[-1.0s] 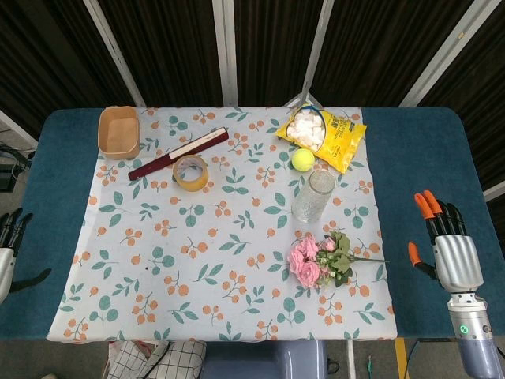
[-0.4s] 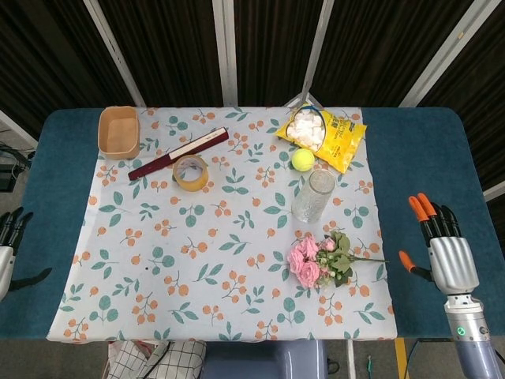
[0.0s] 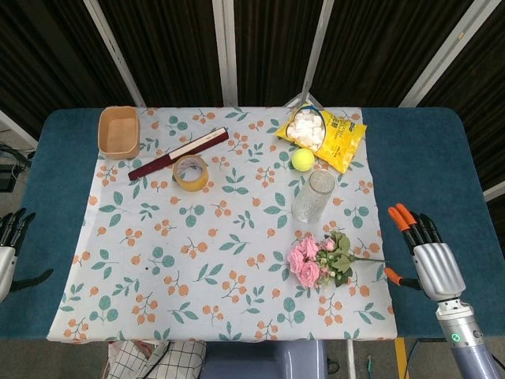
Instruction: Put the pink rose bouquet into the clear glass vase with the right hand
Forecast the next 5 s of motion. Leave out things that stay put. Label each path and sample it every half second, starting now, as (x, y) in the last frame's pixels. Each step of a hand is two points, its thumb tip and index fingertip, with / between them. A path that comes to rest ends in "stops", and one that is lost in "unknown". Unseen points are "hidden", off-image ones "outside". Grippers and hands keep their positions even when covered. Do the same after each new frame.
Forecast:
pink rose bouquet: (323, 260) (323, 260) (323, 260) (326, 269) (334, 251) (430, 165) (456, 112) (413, 110) (387, 129) (369, 144) (353, 150)
right robot hand: (386, 268)/(391, 208) (343, 291)/(327, 235) (321, 283)/(304, 231) (320, 276)/(312, 250) (335, 259)/(320, 224) (425, 178)/(418, 153) (448, 118)/(435, 85) (398, 117)/(388, 88) (369, 133)/(360, 109) (355, 148)/(345, 126) (340, 157)/(331, 134)

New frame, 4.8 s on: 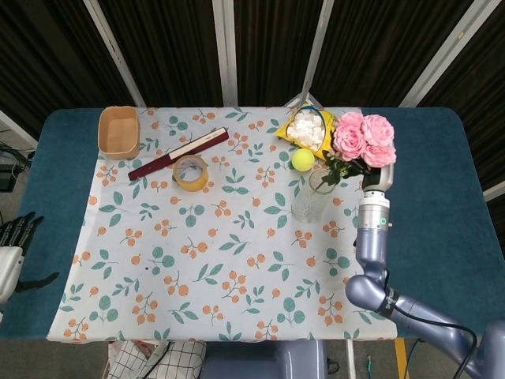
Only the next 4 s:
pink rose bouquet: (358, 147) (346, 154) (340, 158) (334, 164) (332, 170) (336, 172) (335, 171) (329, 177) (327, 183)
right robot hand: (345, 154)/(335, 131) (333, 161)/(324, 137) (328, 168)/(327, 131) (322, 177)/(333, 124) (319, 188)/(346, 119) (323, 192)/(349, 119) (323, 192)/(348, 120) (322, 205)/(340, 137) (324, 222)/(336, 157)

